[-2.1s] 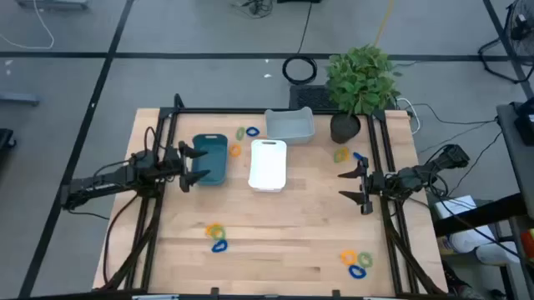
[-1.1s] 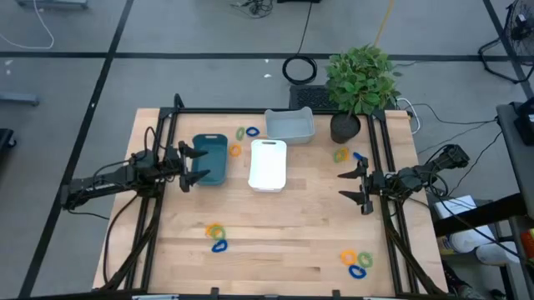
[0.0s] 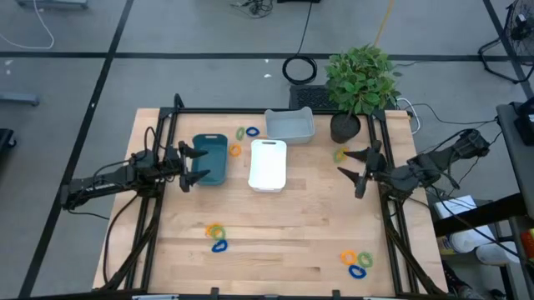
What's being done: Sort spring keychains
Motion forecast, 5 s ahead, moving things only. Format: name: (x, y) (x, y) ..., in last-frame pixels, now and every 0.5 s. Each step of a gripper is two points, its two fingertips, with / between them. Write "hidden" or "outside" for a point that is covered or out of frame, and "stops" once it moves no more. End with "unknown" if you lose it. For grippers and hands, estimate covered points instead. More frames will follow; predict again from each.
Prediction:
robot's right gripper: (337, 167)/(343, 154) (339, 183)/(344, 170) (352, 199)/(354, 184) (356, 205)/(356, 190) (359, 229)/(360, 215) (362, 260)/(363, 245) (358, 260)/(359, 246) (352, 260)/(352, 247) (348, 257)/(347, 244) (349, 254)/(349, 242) (349, 249)/(349, 246)

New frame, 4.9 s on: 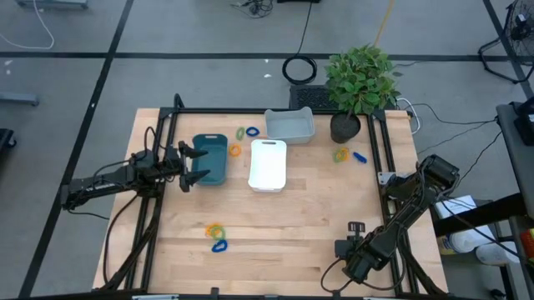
robot's right gripper: (349, 250)/(349, 245) (349, 248)/(349, 247) (331, 242)/(331, 242) (301, 220)/(301, 220) (277, 185)/(277, 185) (270, 146)/(270, 146) (277, 109)/(277, 109) (276, 109)/(276, 109) (280, 119)/(280, 119) (279, 122)/(279, 120) (273, 126)/(272, 115)

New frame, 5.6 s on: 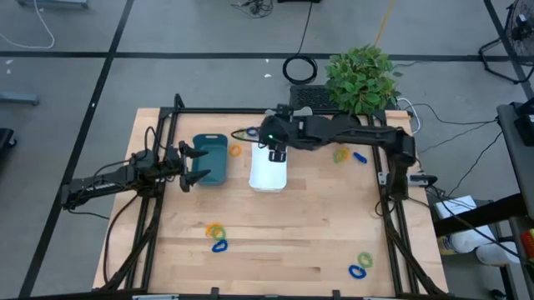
robot's right gripper: (271, 136)/(273, 124) (286, 181)/(288, 167) (304, 221)/(306, 206) (324, 233)/(328, 219) (340, 212)/(343, 200) (348, 190)/(350, 178) (351, 180)/(352, 168) (349, 169)/(353, 159) (348, 162)/(348, 151) (347, 165)/(347, 154) (345, 164)/(344, 156)

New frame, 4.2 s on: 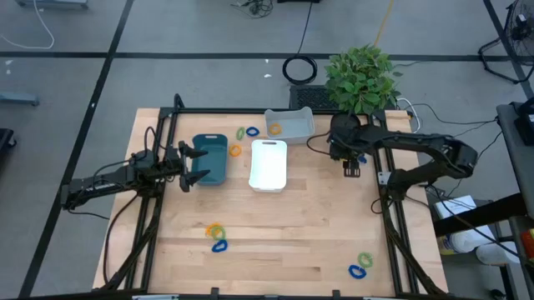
potted green plant: (359, 89) (359, 89) (355, 99) (350, 109) (342, 104) (331, 82) (336, 83) (342, 80) stops
robot's right gripper: (348, 161)/(348, 150) (346, 165)/(346, 155) (345, 164)/(345, 157) (348, 172)/(347, 168) (347, 172)/(347, 168) (347, 170)/(347, 169) (350, 171)/(350, 171) (350, 180)/(350, 180) (342, 190)/(342, 190) (324, 200)/(324, 200) (302, 215)/(302, 215)

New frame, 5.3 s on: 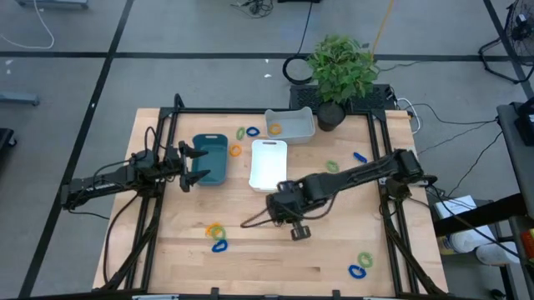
robot's left gripper: (209, 153)/(210, 171) (209, 153)/(210, 171) (209, 153)/(210, 171) (209, 153)/(210, 171) (209, 153)/(210, 171) (209, 153)/(210, 171) (209, 153)/(210, 171) (209, 153)/(210, 171) (208, 150)/(209, 168) (207, 148)/(210, 167) (218, 140)/(223, 160)
robot's right gripper: (284, 216)/(284, 216) (274, 158)/(274, 158) (276, 132)/(276, 132) (280, 126)/(280, 126) (281, 128)/(281, 127) (278, 128)/(278, 120) (265, 130)/(267, 120) (262, 160)/(263, 149) (278, 188)/(278, 176) (287, 198)/(287, 186) (288, 201)/(287, 189)

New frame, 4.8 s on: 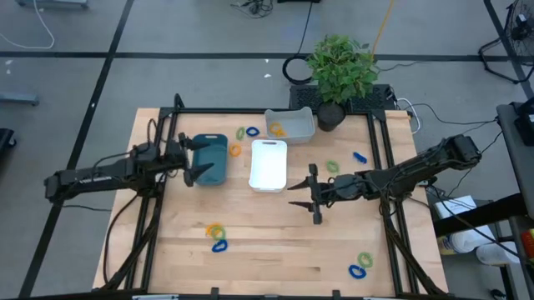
robot's left gripper: (211, 144)/(215, 163) (227, 138)/(232, 158) (229, 137)/(233, 157) (234, 146)/(236, 164) (239, 143)/(240, 161) (237, 145)/(239, 162) (231, 147)/(236, 163) (228, 147)/(234, 163) (229, 141)/(236, 156) (230, 146)/(237, 160) (227, 150)/(235, 163)
robot's right gripper: (288, 201)/(287, 189) (288, 202)/(287, 191) (295, 203)/(294, 191) (307, 195)/(307, 183) stops

